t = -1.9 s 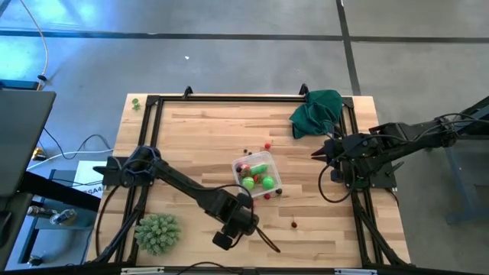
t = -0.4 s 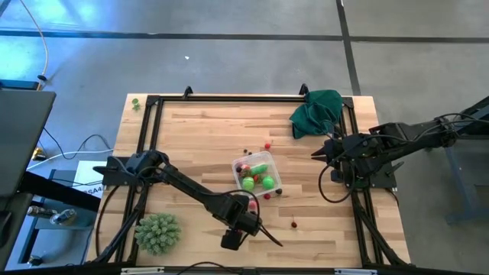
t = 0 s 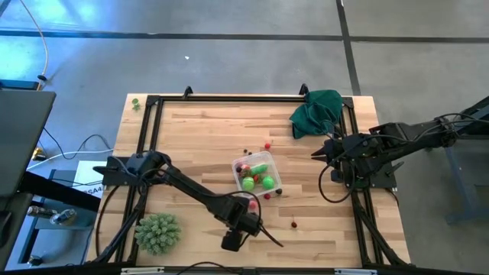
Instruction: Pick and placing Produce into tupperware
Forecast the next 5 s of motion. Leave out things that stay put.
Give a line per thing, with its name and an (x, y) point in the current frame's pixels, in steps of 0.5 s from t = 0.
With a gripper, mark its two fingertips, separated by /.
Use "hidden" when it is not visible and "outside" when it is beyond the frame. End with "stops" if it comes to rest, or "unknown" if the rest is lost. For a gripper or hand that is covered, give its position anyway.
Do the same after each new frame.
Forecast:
robot's left gripper: (242, 223)/(239, 236) (241, 224)/(238, 237) (241, 227)/(238, 240) (242, 228)/(239, 240) (241, 232)/(239, 241) (241, 232)/(239, 240) (243, 229)/(240, 237) (256, 200)/(254, 209) (261, 167)/(260, 174) (265, 170)/(264, 177) (264, 171)/(263, 178)

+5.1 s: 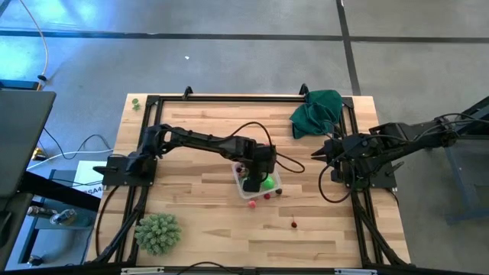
robot's left gripper: (262, 171)/(261, 178) (262, 174)/(261, 181) (262, 174)/(261, 181) (262, 173)/(261, 183) (263, 166)/(261, 174) (257, 142)/(254, 151) (249, 125)/(245, 133) (230, 118)/(227, 127) (208, 133)/(209, 143) (206, 145)/(205, 155) (206, 153)/(204, 163)

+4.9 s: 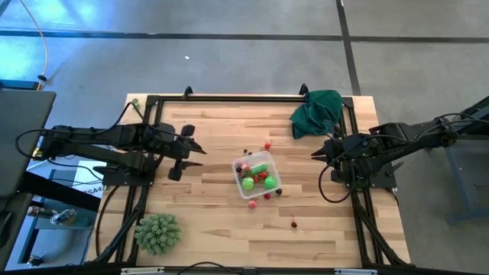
robot's right gripper: (312, 158)/(312, 156) (312, 157)/(312, 155) (311, 156)/(311, 155) (305, 139)/(306, 138) (274, 120)/(276, 120) (270, 121)/(273, 120) (269, 135)/(272, 134) (268, 135)/(271, 135) (267, 137)/(270, 137) (264, 143)/(268, 143) (264, 144)/(272, 144)

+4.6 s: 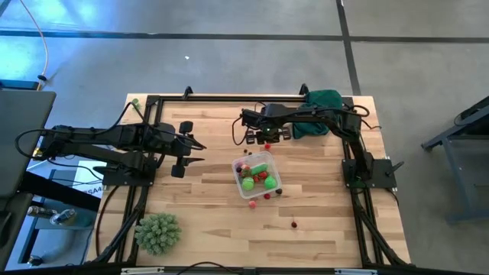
robot's right gripper: (264, 144)/(268, 143) (263, 146)/(271, 146) (261, 144)/(269, 144) (262, 145)/(270, 145) (262, 145)/(269, 145) (262, 146)/(269, 145) (264, 146)/(268, 145) (261, 141)/(266, 141) (260, 127)/(264, 125) (258, 132)/(263, 129) (268, 162)/(271, 158)

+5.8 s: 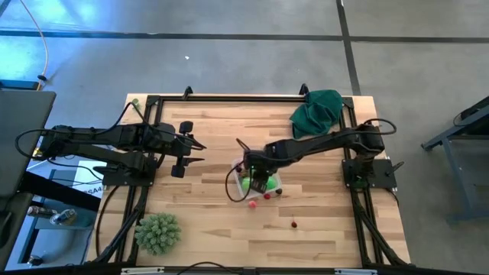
robot's right gripper: (256, 177)/(258, 173) (254, 176)/(256, 172) (253, 176)/(257, 169) (265, 171)/(269, 164) (301, 208)/(306, 201) (300, 221)/(307, 216) (292, 226)/(300, 221) stops

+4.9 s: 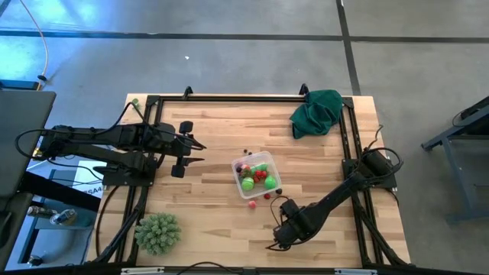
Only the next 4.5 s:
robot's right gripper: (290, 227)/(297, 222) (289, 228)/(296, 223) (290, 227)/(295, 224) (291, 226)/(294, 224) (282, 217)/(285, 214) (269, 171)/(271, 168) (264, 168)/(266, 165) (261, 168)/(263, 165) (259, 169)/(262, 163) (267, 161)/(271, 153)

